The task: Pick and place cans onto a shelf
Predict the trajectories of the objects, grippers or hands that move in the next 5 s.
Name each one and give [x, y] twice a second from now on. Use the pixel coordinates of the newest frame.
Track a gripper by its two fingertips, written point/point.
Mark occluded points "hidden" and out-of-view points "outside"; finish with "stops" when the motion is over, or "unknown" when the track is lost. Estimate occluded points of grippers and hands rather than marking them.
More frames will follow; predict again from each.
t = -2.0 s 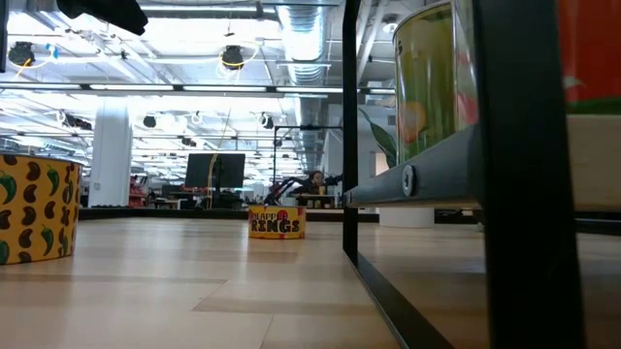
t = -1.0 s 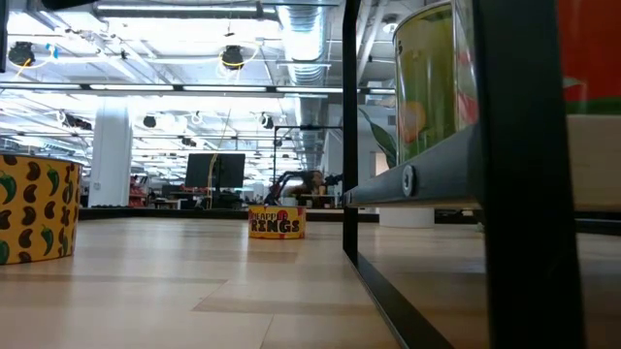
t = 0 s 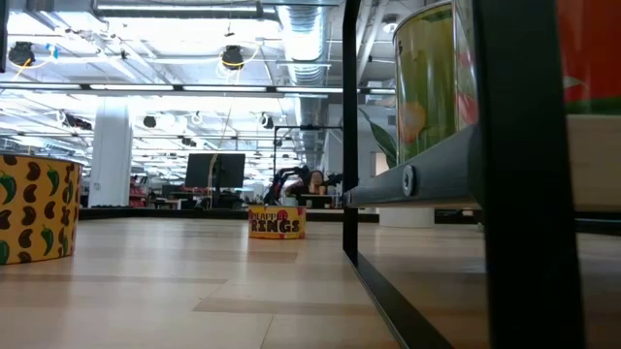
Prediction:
blue tomatoes can: hidden hidden hidden hidden [43, 39] [210, 84] [293, 121] [376, 158] [379, 174] [379, 178] [379, 193]
robot's left gripper: outside outside outside outside outside [221, 50]/[221, 50] [310, 96]/[310, 96] [363, 111]/[363, 111] [368, 127]/[368, 127] [364, 128]/[364, 128] [365, 132]/[366, 128]

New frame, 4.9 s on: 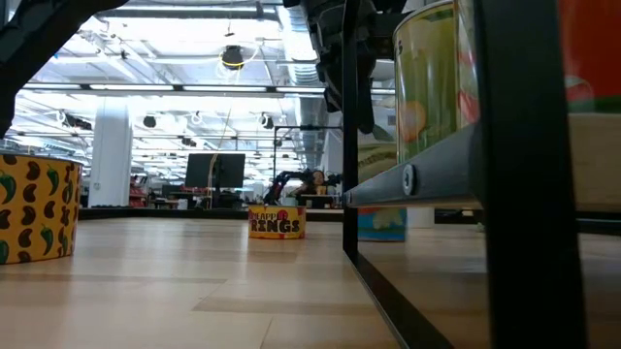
green and pink chicken soup can: hidden hidden hidden hidden hidden hidden hidden hidden hidden [75, 184] [188, 187]
robot's left gripper: [366, 130]/[366, 126] [334, 87]/[334, 82] [181, 76]/[174, 69] outside outside outside outside outside outside [92, 151]/[92, 151] [187, 154]/[187, 154]

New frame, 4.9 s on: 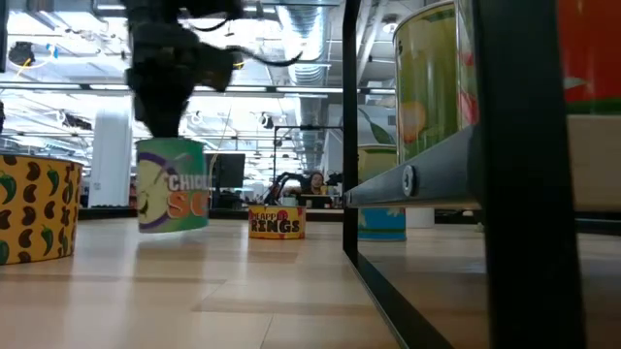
green and pink chicken soup can: [172, 185] [251, 194] [279, 193] stops
robot's left gripper: [170, 157]/[170, 157] [254, 162]/[254, 162] [279, 148]/[280, 140] [216, 82]/[209, 69] [130, 88]/[122, 80] [101, 113]/[96, 102] [125, 111]/[123, 104] [136, 110]/[136, 103] [139, 109]/[139, 103] [135, 110]/[134, 104] [134, 107]/[132, 101]
robot's right gripper: outside outside outside outside [440, 39]/[440, 41] [363, 110]/[364, 113] [367, 131]/[369, 142] [362, 128]/[365, 140] stops

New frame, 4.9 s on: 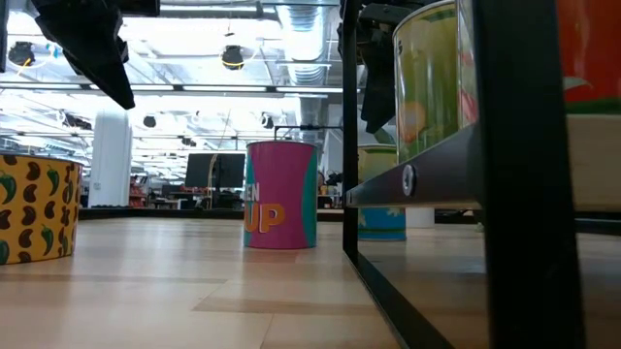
blue tomatoes can: [379, 193] [372, 192] [364, 192] [360, 191] [373, 192] [401, 118] hidden hidden hidden hidden hidden
robot's left gripper: [132, 107]/[130, 101] [134, 107]/[133, 100] [134, 107]/[133, 101] [135, 106]/[134, 100] [139, 105]/[138, 99] [143, 104]/[142, 99] [144, 103]/[143, 98] [146, 102]/[146, 96] [147, 102]/[147, 96] [149, 104]/[151, 98] [151, 105]/[154, 99]
robot's right gripper: [360, 127]/[366, 140] [360, 129]/[369, 142] [374, 151]/[380, 159] [367, 176]/[373, 182] [377, 166]/[377, 167] [401, 93]/[401, 93] outside [582, 25]/[582, 25] [596, 59]/[596, 59] [607, 55]/[607, 58] [599, 61]/[598, 68]

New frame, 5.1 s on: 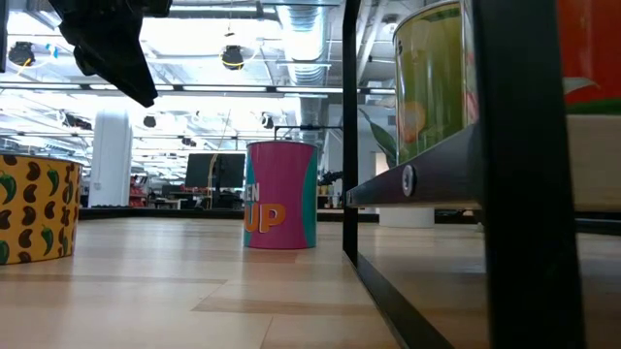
robot's left gripper: [151, 105]/[154, 99] [152, 105]/[154, 100] [152, 105]/[154, 100] [152, 105]/[154, 100] [147, 107]/[148, 101] [163, 100]/[167, 94] [222, 61]/[218, 55] [234, 163]/[219, 171] [266, 194]/[250, 206] [259, 206]/[242, 217] [243, 158]/[228, 165]
robot's right gripper: [594, 67]/[593, 74] outside outside outside outside outside outside outside outside outside outside

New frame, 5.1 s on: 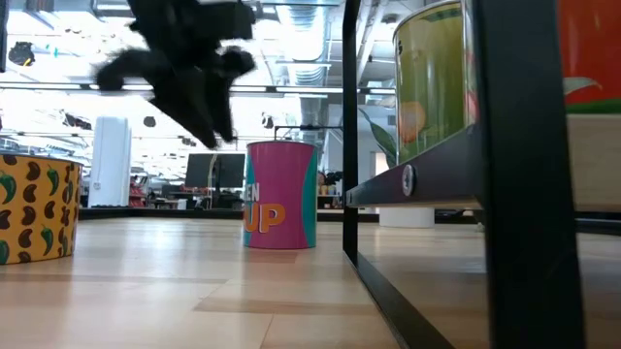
green and pink chicken soup can: [280, 195] [280, 195] [280, 195] [324, 127] [368, 58] [404, 4] hidden hidden hidden hidden hidden
robot's left gripper: [230, 143]/[216, 149] [251, 109]/[230, 113] [262, 141]/[242, 149] [260, 156]/[258, 157] [317, 68]/[317, 68] outside outside [482, 36]/[482, 36] [440, 117]/[440, 117] [442, 124]/[442, 124] [443, 155]/[443, 155]

